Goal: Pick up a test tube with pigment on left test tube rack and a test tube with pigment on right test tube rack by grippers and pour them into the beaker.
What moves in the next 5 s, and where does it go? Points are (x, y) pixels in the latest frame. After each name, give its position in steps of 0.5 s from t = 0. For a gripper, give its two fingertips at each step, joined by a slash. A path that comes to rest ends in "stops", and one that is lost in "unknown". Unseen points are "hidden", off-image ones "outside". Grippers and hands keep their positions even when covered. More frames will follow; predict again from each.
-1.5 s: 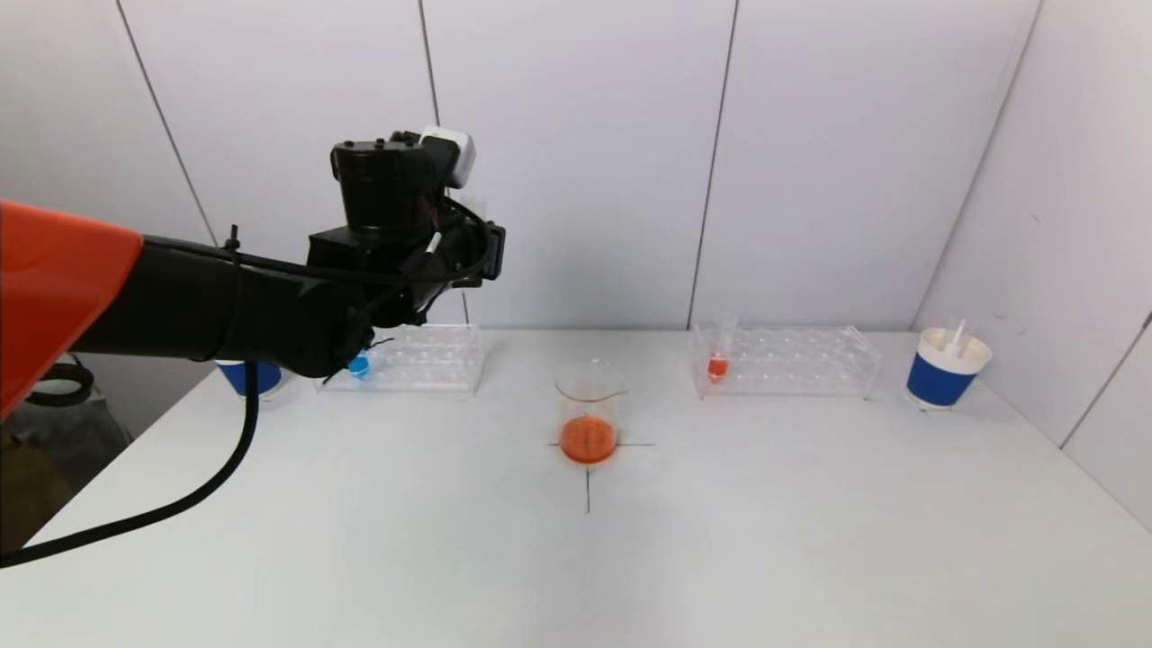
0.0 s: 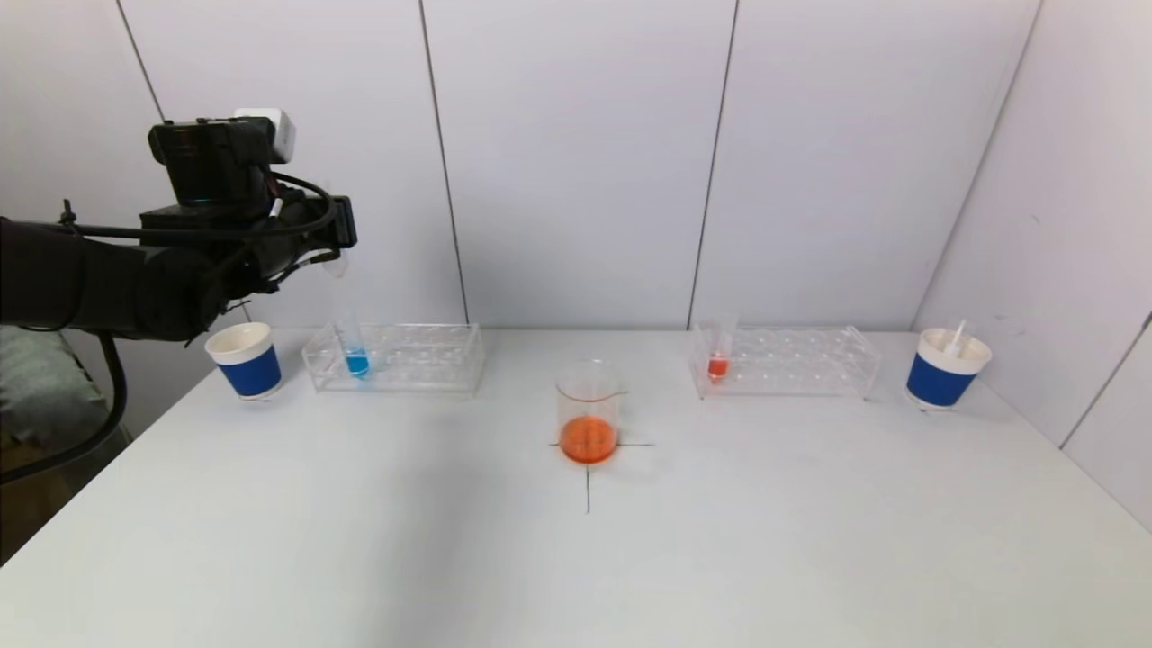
empty clear test tube: (328, 234) (264, 249) (200, 265) (212, 290) (223, 310) (232, 324) (238, 335) stops
robot's left gripper: (309, 195)/(329, 194) (216, 201)/(237, 199) (184, 235)/(204, 232) (193, 262)/(212, 259) (204, 278)/(222, 275) (217, 290)/(234, 287) stops

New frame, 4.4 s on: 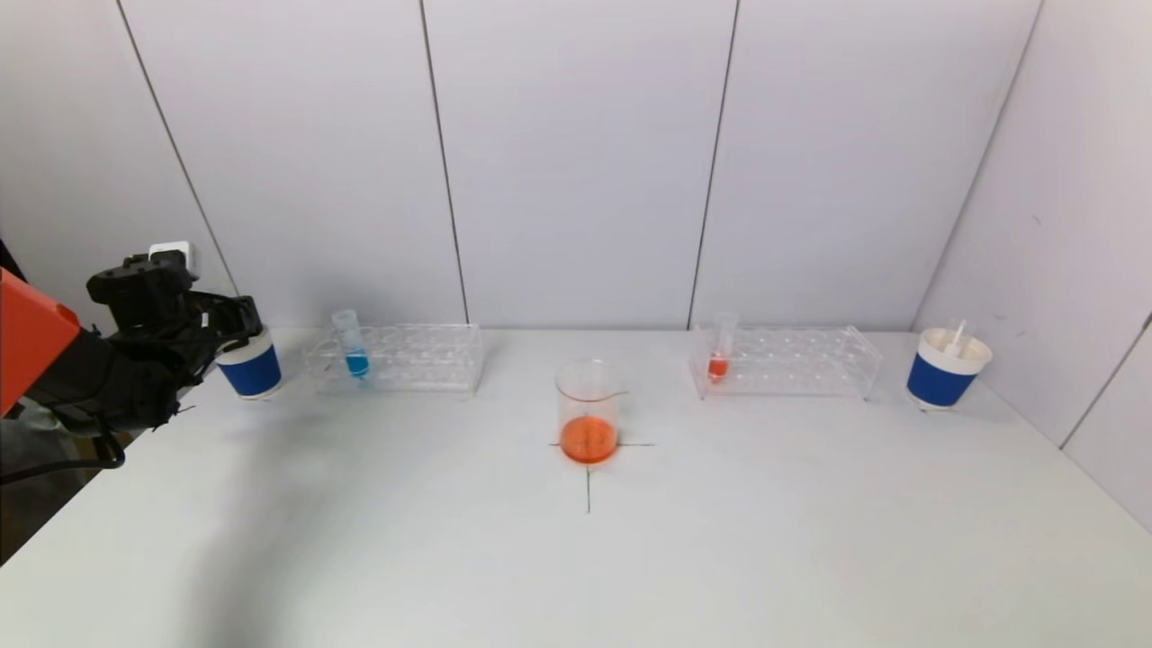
robot's left gripper: (219, 297)/(236, 294) (219, 297)/(236, 294) (216, 295)/(239, 292) (194, 302)/(261, 290) (190, 302)/(264, 290) (210, 282)/(287, 272) (212, 274)/(302, 267) (102, 333)/(219, 324) outside/(80, 464) outside outside

